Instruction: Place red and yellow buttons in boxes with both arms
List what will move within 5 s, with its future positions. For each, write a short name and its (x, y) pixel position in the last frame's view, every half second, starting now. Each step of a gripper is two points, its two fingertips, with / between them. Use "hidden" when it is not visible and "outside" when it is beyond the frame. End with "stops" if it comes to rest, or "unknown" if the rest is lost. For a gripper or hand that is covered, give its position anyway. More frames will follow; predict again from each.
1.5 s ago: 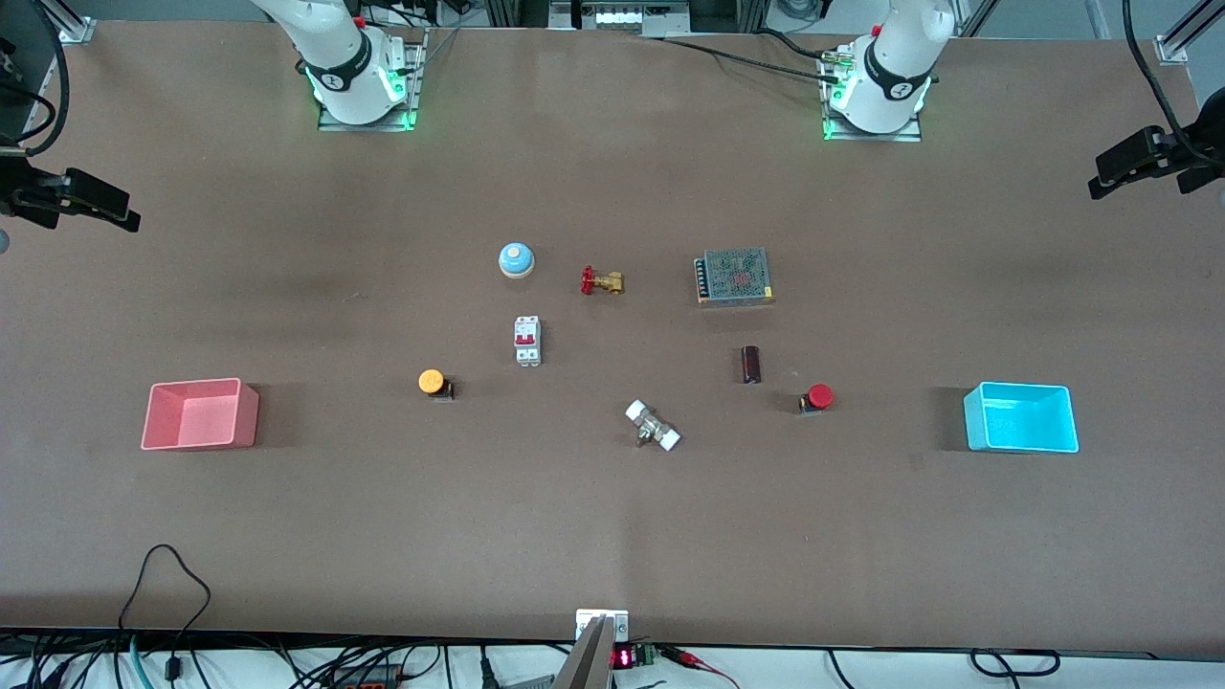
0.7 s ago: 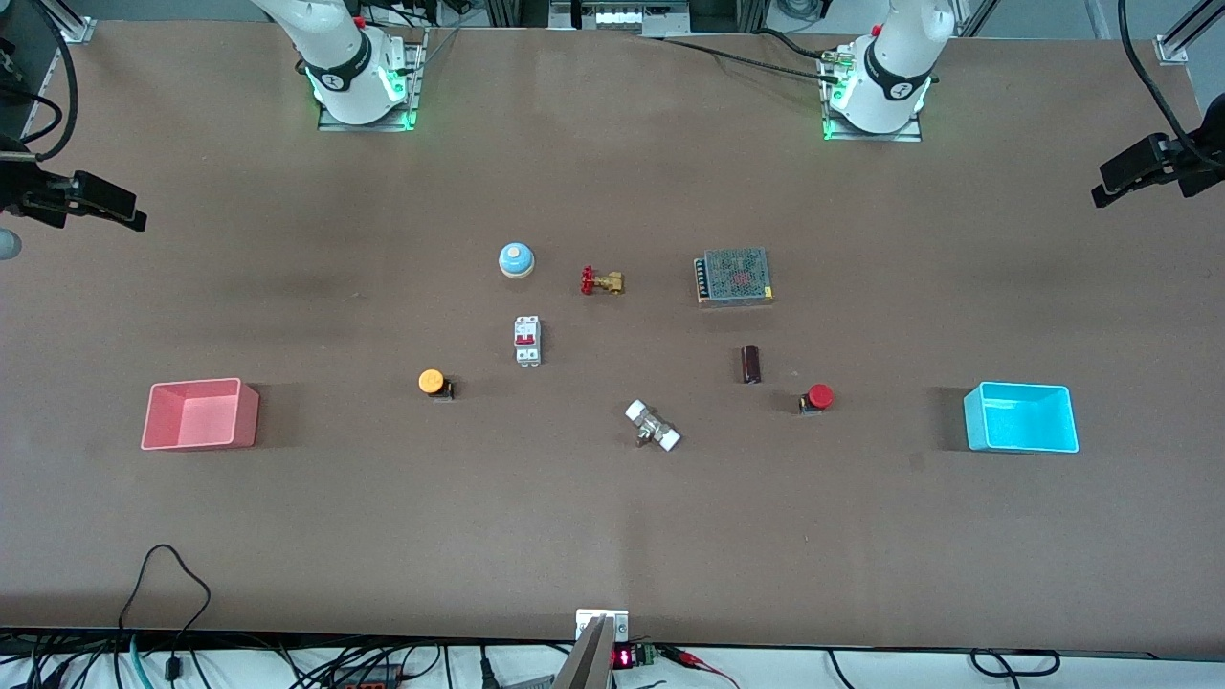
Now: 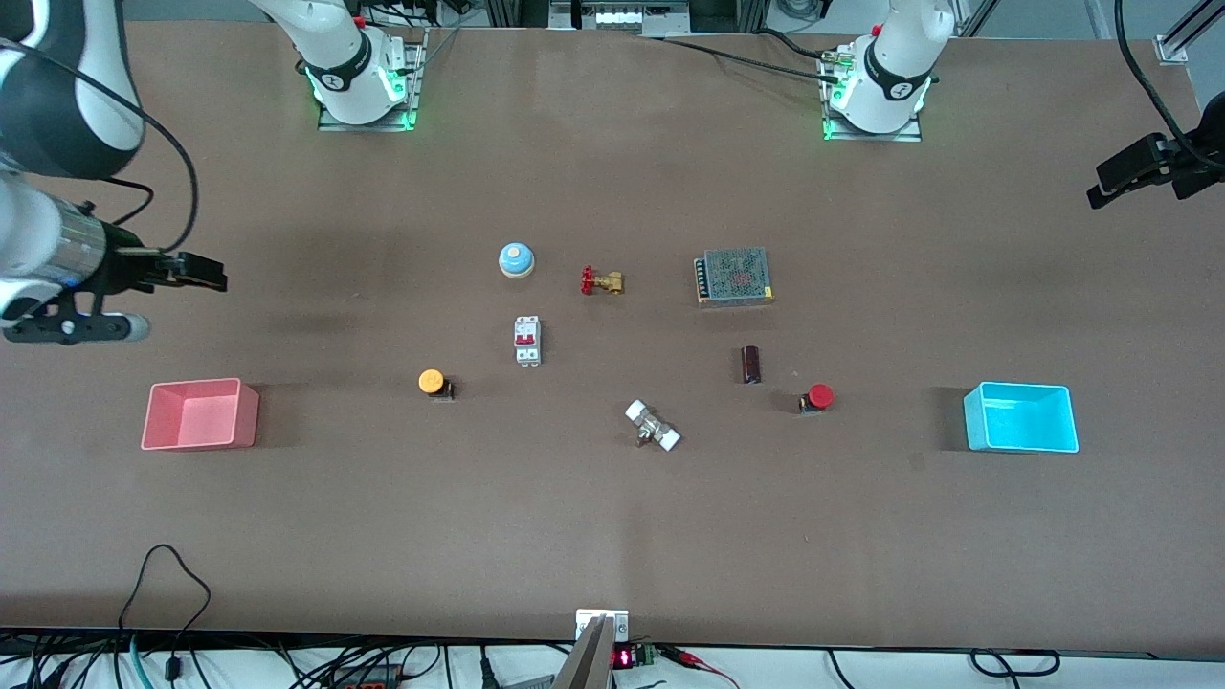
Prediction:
robot's left gripper: (1093, 201)/(1172, 193) (1094, 201)/(1173, 193) (1096, 203)/(1175, 195) (1073, 227)/(1151, 220) (894, 354)/(955, 348) (813, 388)/(864, 381) (796, 396)/(846, 387) (793, 400)/(843, 391) (795, 404)/(839, 395) (805, 404)/(825, 400) (849, 423)/(870, 419)
robot's right gripper: (157, 287)/(223, 286) (245, 318)/(307, 314) (311, 328)/(370, 326) (351, 337)/(407, 335) (383, 349)/(438, 350) (398, 369)/(451, 371) (400, 370)/(451, 373) (402, 374)/(452, 376) (404, 381)/(454, 384) (411, 381)/(451, 383) (420, 383)/(443, 384)

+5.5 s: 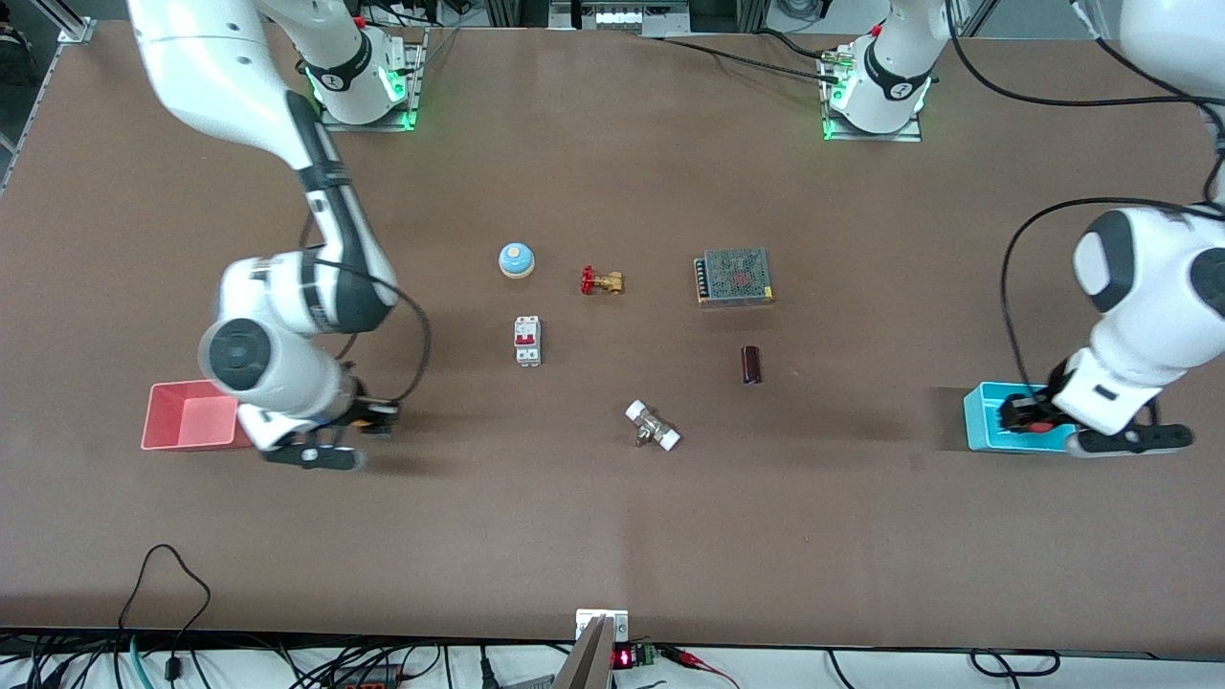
yellow button: (371, 415) (201, 404) (182, 405) (180, 409) (184, 411) (190, 409) stops
red button: (1032, 419) (1066, 406) (1040, 406) (1031, 410) (1029, 414) (1033, 417) (1037, 419) (1035, 421) stops
robot's left gripper: (1011, 430)/(1035, 428) (1050, 413)/(1073, 414) (1026, 411)/(1047, 412) (1010, 417)/(1030, 419) (1024, 425)/(1045, 427) (1028, 428)/(1049, 431) (1024, 425)/(1045, 429) (1023, 425)/(1045, 428) (1016, 421)/(1057, 428) (1032, 418)/(1087, 426) (1078, 373)/(1140, 381)
robot's right gripper: (363, 416)/(387, 419) (185, 402)/(211, 404) (164, 398)/(190, 398) (174, 410)/(199, 410) (183, 408)/(208, 408) (191, 408)/(220, 407) (154, 420)/(210, 419) (116, 405)/(177, 402) (163, 387)/(226, 385) (119, 337)/(184, 337) (98, 320)/(165, 321)

